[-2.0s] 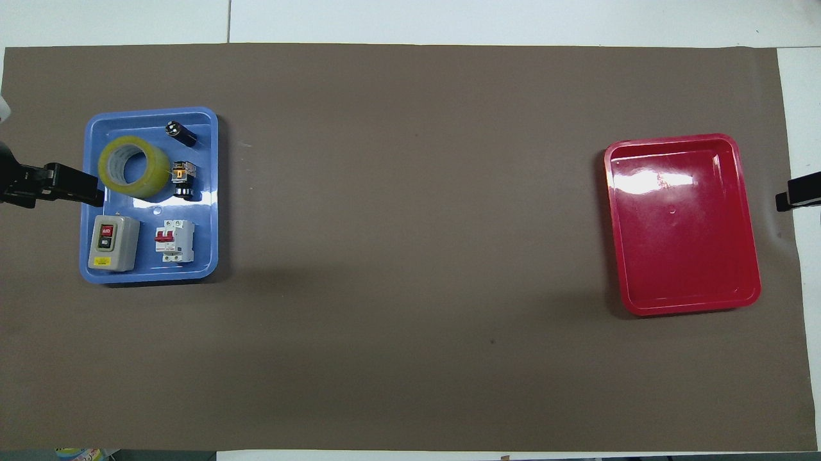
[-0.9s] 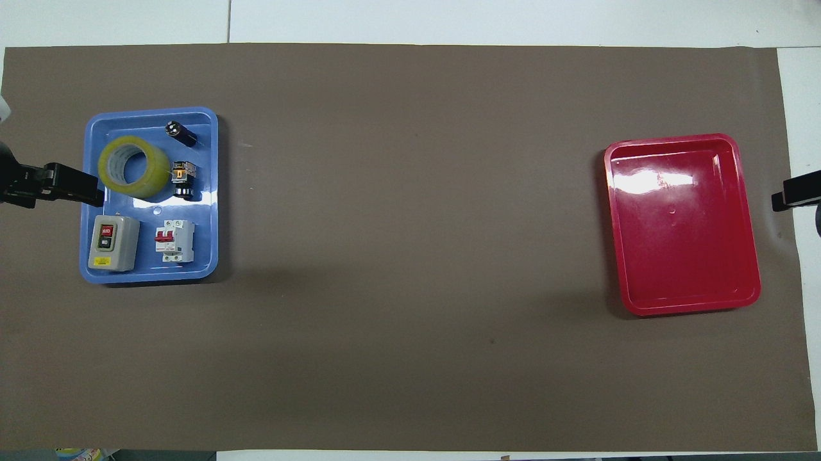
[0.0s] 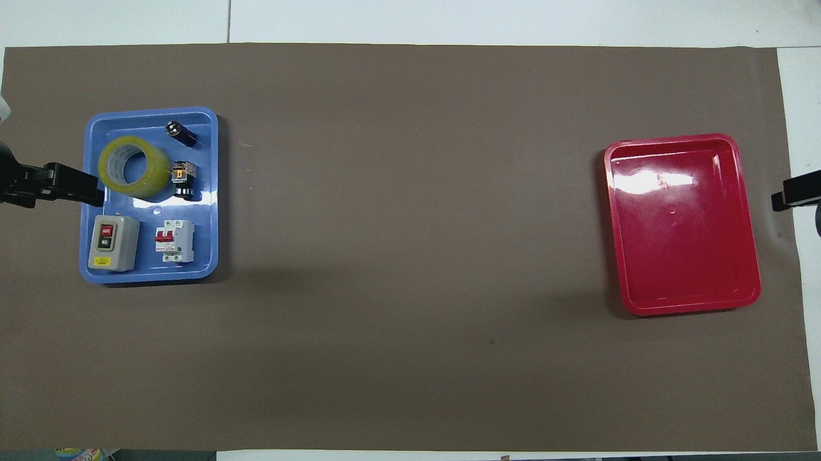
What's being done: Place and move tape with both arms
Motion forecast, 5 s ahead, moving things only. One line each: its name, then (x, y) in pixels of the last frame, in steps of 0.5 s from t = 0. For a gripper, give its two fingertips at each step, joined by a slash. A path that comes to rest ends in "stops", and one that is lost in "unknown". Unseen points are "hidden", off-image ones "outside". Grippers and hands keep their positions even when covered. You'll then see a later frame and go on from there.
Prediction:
robot's left gripper: (95, 197)/(31, 199) (95, 197)/(31, 199) (95, 197)/(31, 199) (95, 197)/(31, 199) (95, 197)/(31, 199) (95, 197)/(31, 199) (81, 190)/(16, 194) (90, 166)/(32, 169) (112, 155)/(62, 158) (128, 165)/(82, 169) (127, 176)/(100, 178)

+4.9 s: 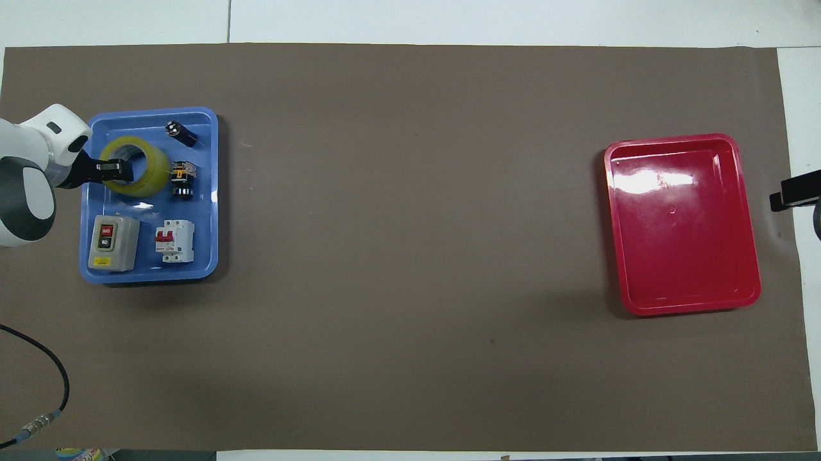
yellow tape roll: (133, 166) (134, 175) (186, 182) (352, 209) (405, 214) (413, 215) (413, 215) (413, 215) (413, 215) (441, 216) (587, 189)
robot's left gripper: (128, 174)/(99, 176) (111, 175)/(100, 176) (164, 185)/(152, 187) (333, 213)/(323, 215) (387, 215)/(377, 218) (392, 197)/(356, 205) (276, 180)/(221, 188) (153, 181)/(89, 186) (87, 198)/(20, 200) (88, 204)/(21, 207) (84, 196)/(17, 198)
robot's right gripper: outside/(783, 203) outside/(783, 203) outside/(783, 203) outside/(782, 205) outside/(781, 206) (782, 201)/(714, 205) (560, 181)/(503, 180) (467, 206)/(419, 207) (460, 216)/(424, 218) (460, 216)/(450, 217) (628, 181)/(616, 184)

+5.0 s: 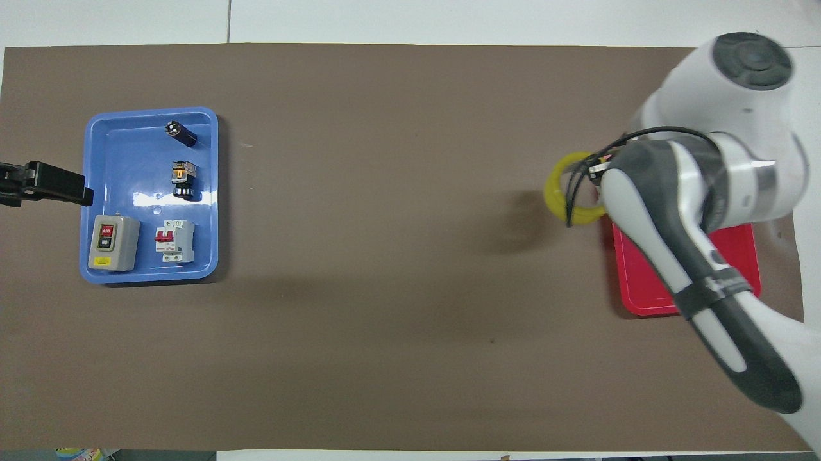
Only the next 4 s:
yellow tape roll: (580, 188) (698, 211) (686, 221) (679, 228) stops
robot's right gripper: (615, 181)/(603, 183) (734, 200)/(724, 203) (716, 219)/(706, 222) (744, 206)/(710, 216) outside/(778, 183) outside/(776, 210) outside outside/(807, 219) outside/(796, 208)

